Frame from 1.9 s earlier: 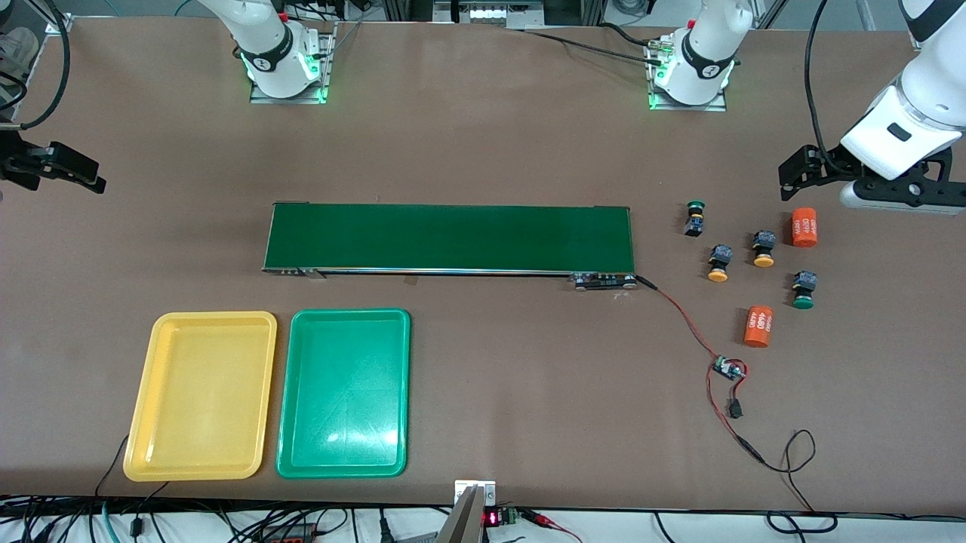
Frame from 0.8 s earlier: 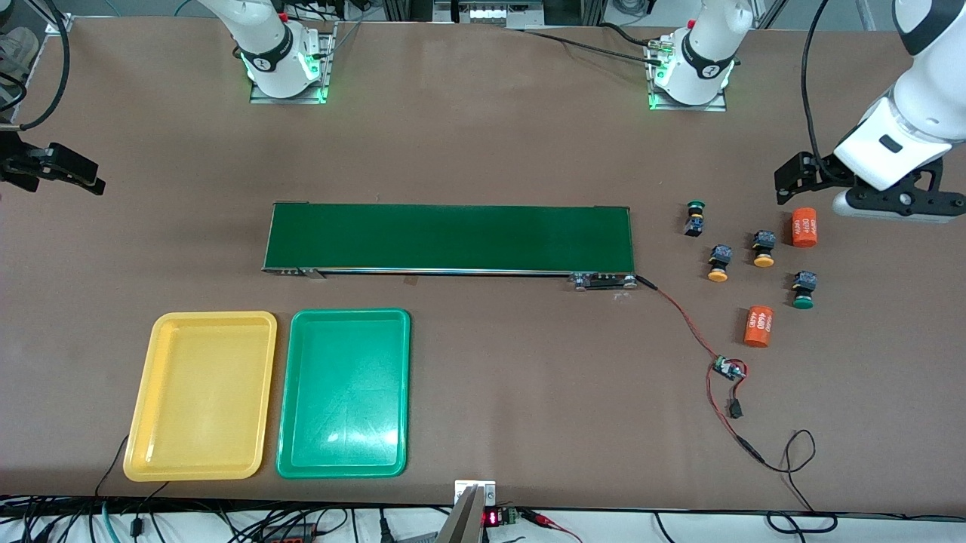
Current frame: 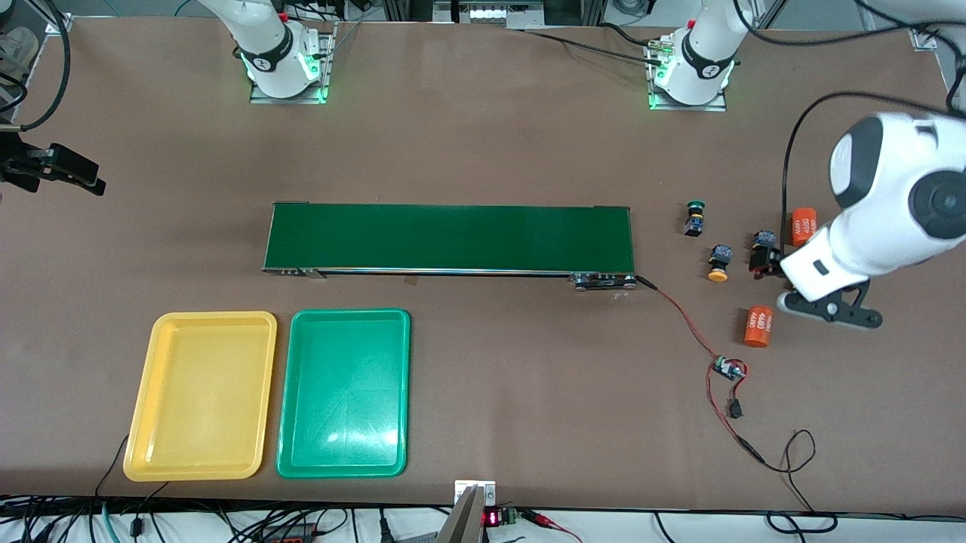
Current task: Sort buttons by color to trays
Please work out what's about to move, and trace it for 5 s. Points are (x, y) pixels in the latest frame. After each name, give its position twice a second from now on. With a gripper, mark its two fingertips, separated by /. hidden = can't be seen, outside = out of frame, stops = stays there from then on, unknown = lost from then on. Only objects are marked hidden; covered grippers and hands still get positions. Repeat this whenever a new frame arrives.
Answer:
orange cylinder: (758, 326) (758, 326) (758, 326) (755, 324) (753, 323) hidden hidden hidden hidden (556, 229) (547, 234)
robot's left gripper: (757, 274)/(810, 286) (753, 313)/(797, 322) (744, 330)/(778, 338) (746, 329)/(767, 335) (719, 300)/(741, 309) (637, 249)/(654, 265) (588, 221)/(597, 242) (566, 222)/(570, 243) (572, 210)/(579, 250) (610, 199)/(640, 236) (706, 243)/(753, 264)

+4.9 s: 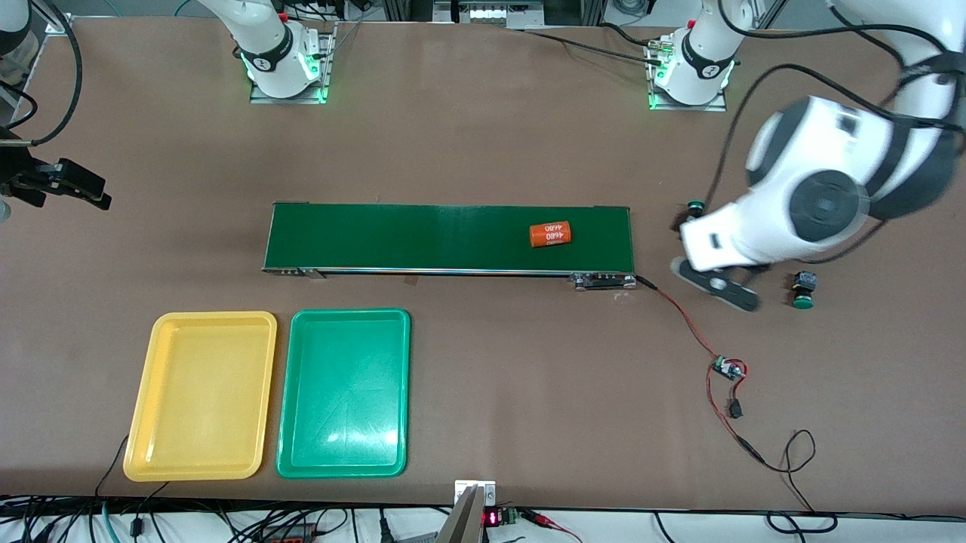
orange cylinder: (549, 234) (541, 232) (530, 231) (521, 232) (512, 232) (502, 232) (492, 232) (482, 232) (473, 232) (463, 232) (454, 232)
yellow push button: hidden (719, 262) (719, 262) (719, 262) (719, 262) (713, 261) (702, 259) hidden hidden (547, 228) (537, 228)
robot's left gripper: (685, 236)/(731, 260) (723, 255)/(771, 267) (718, 262)/(759, 268) (698, 257)/(733, 263) (705, 259)/(734, 264) (709, 257)/(727, 260) (671, 243)/(691, 246) (571, 223)/(590, 223) (547, 227)/(575, 225) (601, 234)/(648, 227) (725, 249)/(774, 251)

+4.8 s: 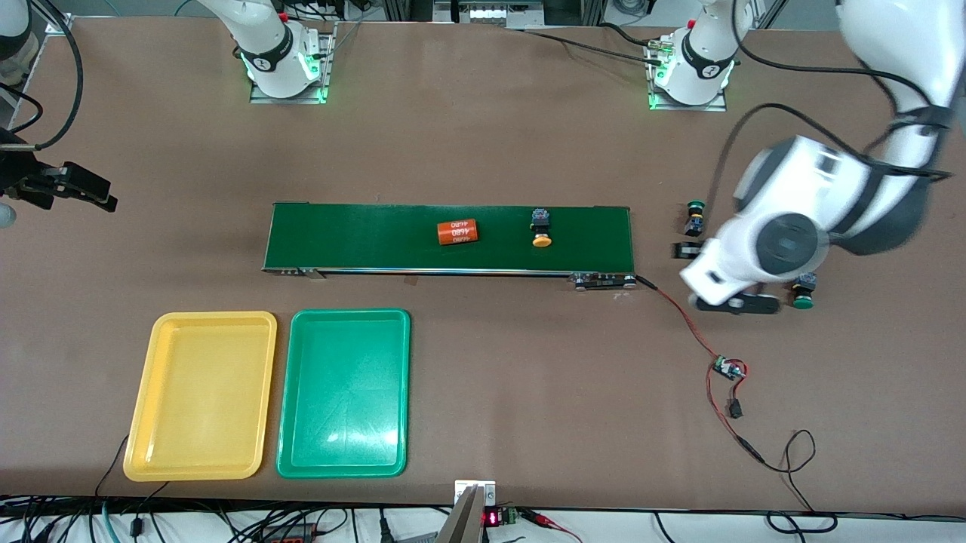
orange cylinder: (457, 232) (447, 232) (437, 232) (428, 232) (418, 232) (407, 232) (397, 232) (388, 232) (380, 231) hidden (363, 231)
yellow push button: (540, 228) (531, 228) (521, 228) (512, 228) (502, 228) (492, 228) (482, 228) (473, 228) (464, 228) (456, 228) hidden
yellow push button: hidden hidden (764, 249) (764, 249) hidden hidden hidden hidden (559, 229) (552, 229) (543, 229)
robot's left gripper: (684, 251)/(734, 252) (740, 251)/(784, 254) (742, 248)/(782, 254) (741, 245)/(774, 251) (748, 257)/(765, 261) (677, 258)/(696, 264) (573, 233)/(591, 235) (557, 235)/(587, 236) (577, 245)/(624, 242) (660, 266)/(713, 272) (735, 270)/(784, 285)
robot's right gripper: (53, 204)/(112, 207) (51, 207)/(109, 209) (48, 206)/(107, 209) (53, 209)/(111, 212) (64, 215)/(122, 217) (63, 215)/(121, 217) (62, 215)/(120, 218) (81, 226)/(136, 228) (196, 245)/(248, 249) (358, 246)/(405, 246) (420, 228)/(463, 229)

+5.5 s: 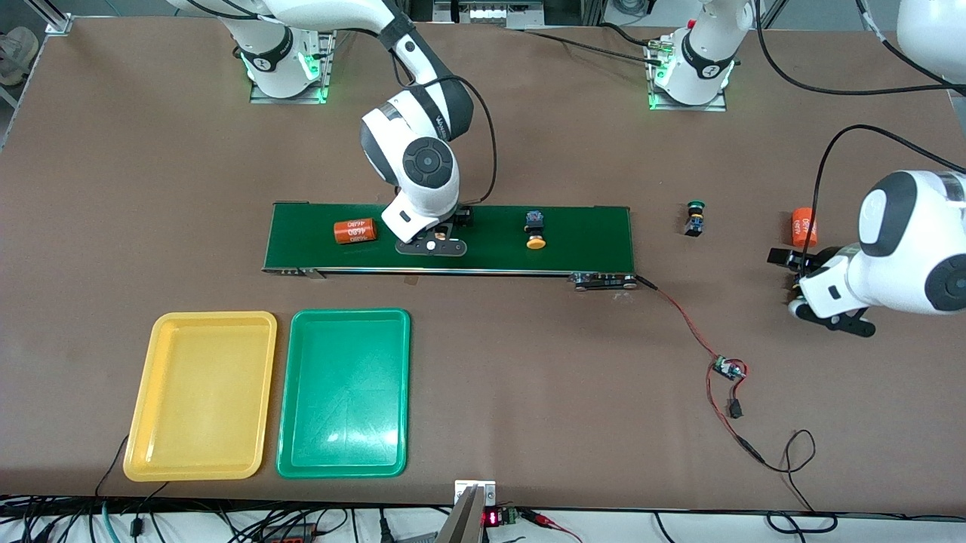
orange cylinder: (355, 231) (346, 231) (337, 231) (329, 230) (322, 229) (314, 229) (305, 229) (297, 229) (291, 229) hidden hidden
orange cylinder: (804, 226) (804, 226) (803, 228) (798, 232) (767, 244) (699, 256) hidden hidden (566, 238) (560, 233) (552, 232)
yellow push button: hidden hidden hidden (374, 277) (271, 334) (231, 354) (219, 365) stops
yellow push button: (534, 229) (527, 229) (518, 229) (510, 229) (501, 229) (494, 229) (485, 229) (476, 229) (468, 229) (460, 229) (452, 229)
robot's left gripper: (773, 258)/(818, 271) (793, 219)/(834, 233) (787, 216)/(825, 228) (791, 222)/(812, 229) (761, 234)/(781, 243) (666, 241)/(688, 249) (600, 223)/(617, 238) (583, 228)/(590, 248) (582, 215)/(590, 251) (636, 238)/(656, 277) (703, 228)/(742, 253)
robot's right gripper: (413, 224)/(455, 226) (410, 223)/(445, 225) (417, 231)/(435, 232) (359, 274)/(379, 279) (259, 331)/(278, 337) (217, 352)/(236, 354) (201, 363)/(238, 364) (217, 333)/(262, 335) (271, 288)/(315, 291) (337, 237)/(380, 243) (392, 201)/(434, 209)

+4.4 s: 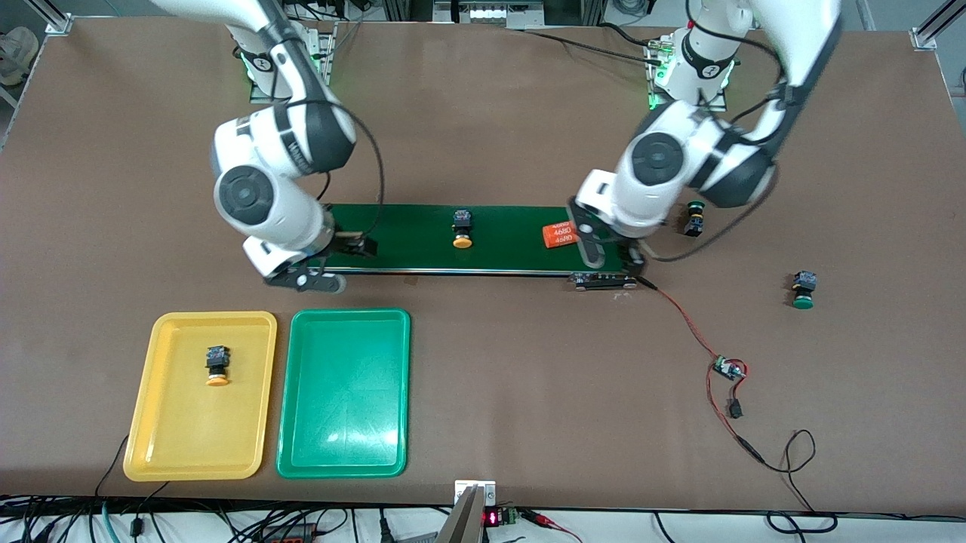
orange cylinder: hidden hidden (258, 228) (238, 244) (229, 252) stops
orange cylinder: (562, 234) (554, 232) (546, 231) (538, 231) (529, 231) (520, 231) (511, 231) (501, 231) (492, 231) (483, 231) (474, 231)
yellow push button: (462, 229) (454, 229) (445, 229) (436, 229) hidden hidden (374, 264) (289, 298) (204, 331) (187, 351) (191, 357)
green push button: (694, 219) (694, 219) (694, 219) (694, 219) (694, 219) (688, 223) (665, 229) (628, 231) (590, 233) (572, 234) (563, 234)
robot's left gripper: (611, 230)/(626, 269) (697, 232)/(732, 262) (701, 214)/(739, 225) (682, 218)/(719, 227) (678, 223)/(706, 230) (686, 226)/(699, 229) (644, 242)/(659, 246) (583, 239)/(597, 242) (576, 237)/(614, 243) (659, 247)/(703, 246) (772, 257)/(820, 266)
robot's right gripper: (322, 248)/(366, 253) (385, 206)/(428, 214) (399, 201)/(440, 208) (401, 207)/(441, 214) (403, 219)/(442, 226) (410, 231)/(434, 236) (366, 266)/(384, 273) (218, 319)/(236, 323) (160, 338)/(179, 336) (172, 356)/(192, 352) (152, 353)/(196, 345)

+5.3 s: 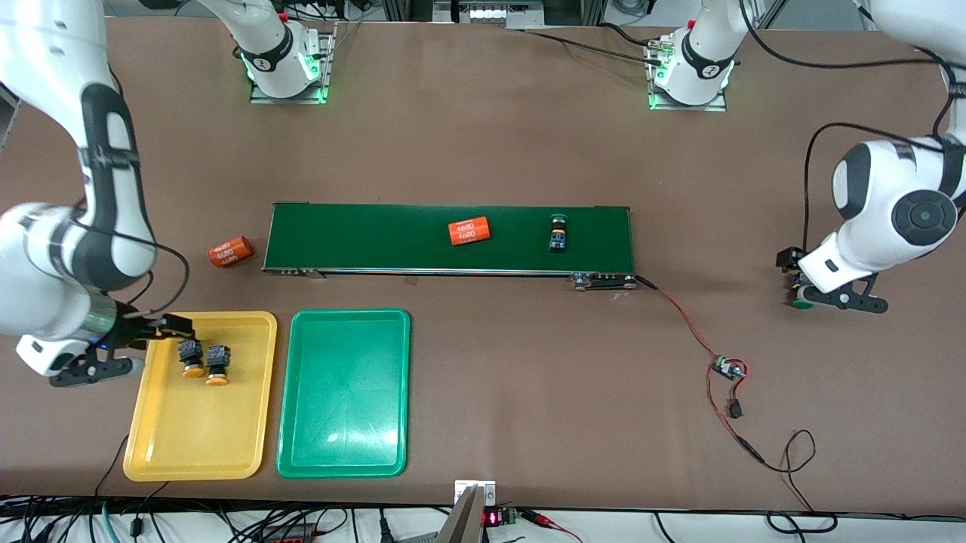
orange cylinder: (469, 231) (459, 231) (450, 231) (441, 231) (432, 231) (422, 231) (413, 231) (404, 231) (396, 232) (385, 232) (377, 232)
green push button: (558, 234) (548, 234) (539, 234) (530, 234) (521, 234) (511, 234) (502, 234) (493, 234) (483, 234) (474, 234) hidden
green push button: (803, 290) hidden hidden hidden (742, 280) (650, 263) (586, 243) (570, 238) (565, 238) (556, 238) (548, 238)
robot's left gripper: (785, 269)/(832, 277) (787, 277)/(829, 287) (784, 284)/(821, 294) (792, 286)/(810, 291) (737, 277)/(754, 284) (633, 255)/(650, 259) (571, 236)/(588, 239) (562, 236)/(594, 241) (576, 230)/(620, 236) (673, 218)/(725, 227) (785, 187)/(845, 191)
robot's right gripper: (145, 343)/(190, 335) (162, 318)/(208, 311) (163, 271)/(213, 269) (174, 234)/(230, 241) (153, 230)/(209, 239) (178, 238)/(231, 245) (201, 239)/(252, 245) (273, 245)/(321, 249) (353, 236)/(399, 242) (418, 208)/(462, 214) (439, 222)/(480, 228)

